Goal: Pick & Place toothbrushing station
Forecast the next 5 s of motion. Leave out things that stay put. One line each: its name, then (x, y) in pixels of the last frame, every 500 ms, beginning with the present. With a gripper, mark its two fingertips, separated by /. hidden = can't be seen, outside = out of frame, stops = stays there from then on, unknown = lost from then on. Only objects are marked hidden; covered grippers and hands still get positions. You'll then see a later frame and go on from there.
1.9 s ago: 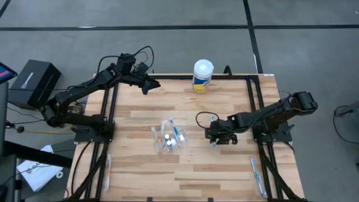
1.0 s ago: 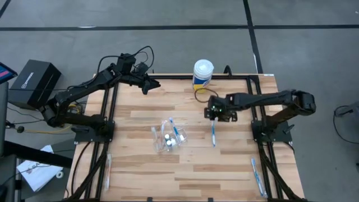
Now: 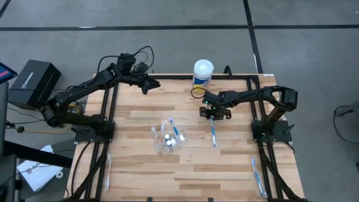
blue and white toothbrush: (213, 132) (206, 125) (199, 118) (188, 99) (182, 99) (181, 115) (180, 130) (177, 131) stops
robot's right gripper: (207, 120)/(212, 120) (207, 119)/(208, 119) (199, 108)/(199, 109) (191, 82)/(191, 82) (184, 88)/(184, 88) (185, 106)/(185, 106) (181, 125)/(181, 125) (177, 122)/(177, 122) (172, 127)/(172, 127) (171, 129)/(171, 129) (175, 129)/(175, 129)

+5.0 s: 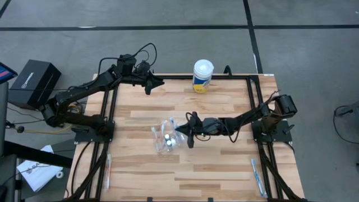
robot's left gripper: (163, 80)/(164, 83) (163, 80)/(164, 83) (163, 80)/(164, 83) (165, 89)/(166, 92) (167, 87)/(167, 90) (166, 85)/(166, 88) stops
robot's right gripper: (175, 129)/(175, 129) (175, 130)/(176, 128) (175, 132)/(177, 125) (180, 111)/(182, 103) (199, 100)/(204, 96) (229, 133)/(238, 131) (250, 163)/(257, 159) (250, 171)/(257, 167) (249, 167)/(256, 163) (249, 165)/(256, 162) (249, 167)/(254, 164)

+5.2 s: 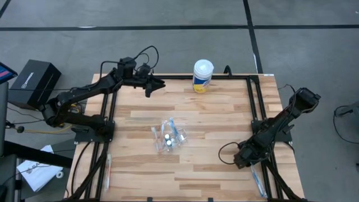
blue and white toothbrush: (256, 178) (250, 179) (231, 171) (208, 151) (192, 127) (183, 110) (180, 118) (177, 125) (177, 127) (176, 130) (176, 130)
robot's right gripper: (249, 167)/(253, 165) (247, 167)/(247, 167) (229, 158)/(229, 158) (205, 140)/(205, 140) (189, 110)/(189, 110) (185, 100)/(185, 100) (182, 105)/(182, 105) (175, 116)/(175, 116) (176, 122)/(176, 122) (174, 126)/(174, 126) (173, 125)/(173, 125)

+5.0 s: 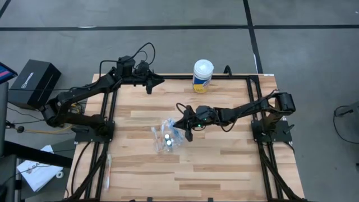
robot's left gripper: (163, 78)/(164, 80) (163, 77)/(164, 80) (161, 82)/(162, 84) (146, 101)/(150, 103) (135, 121)/(140, 123) (120, 138)/(125, 141) (114, 150)/(120, 152) (108, 167)/(113, 170) (106, 173)/(111, 176) stops
robot's right gripper: (173, 125)/(173, 125) (172, 129)/(173, 122) (178, 112)/(179, 103) (198, 74)/(200, 64) (201, 77)/(202, 67) (202, 82)/(201, 71) (201, 82)/(200, 71) (201, 91)/(199, 79) (202, 94)/(199, 82) (202, 95)/(199, 84) (203, 97)/(199, 85)

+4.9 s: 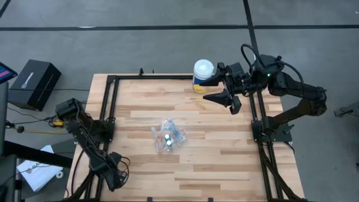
orange and white toothbrush: hidden hidden hidden (114, 172) (133, 167) (140, 160) (140, 158) stops
robot's left gripper: (105, 174)/(110, 176) (104, 174)/(108, 178) (104, 169)/(105, 174) (111, 170)/(112, 175) (131, 163)/(132, 167) (137, 158)/(139, 162) (132, 154)/(134, 157) (138, 137)/(143, 138) (143, 142)/(147, 143) (144, 144)/(147, 144) (147, 142)/(148, 142)

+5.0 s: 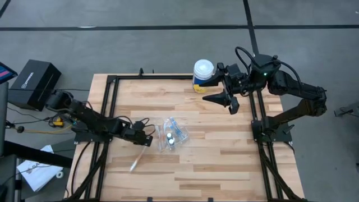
orange and white toothbrush: (139, 157) (146, 146) (154, 136) (163, 130) (164, 134) (163, 138) (161, 140) (160, 143) stops
robot's left gripper: (147, 142)/(148, 142) (149, 118)/(149, 118) (140, 99)/(140, 99) (167, 119)/(167, 119) (173, 127)/(173, 127) (168, 128)/(168, 128) (164, 133)/(164, 133) (165, 140)/(165, 141) (165, 138)/(164, 145) (154, 121)/(152, 130) (111, 91)/(106, 97)
robot's right gripper: (202, 98)/(199, 86) (203, 99)/(199, 87) (203, 99)/(199, 87) (202, 95)/(199, 85) (202, 96)/(199, 86) (203, 101)/(199, 90) (203, 103)/(199, 92) (203, 103)/(199, 92) (203, 104)/(199, 93) (204, 94)/(200, 82) (212, 87)/(211, 78)

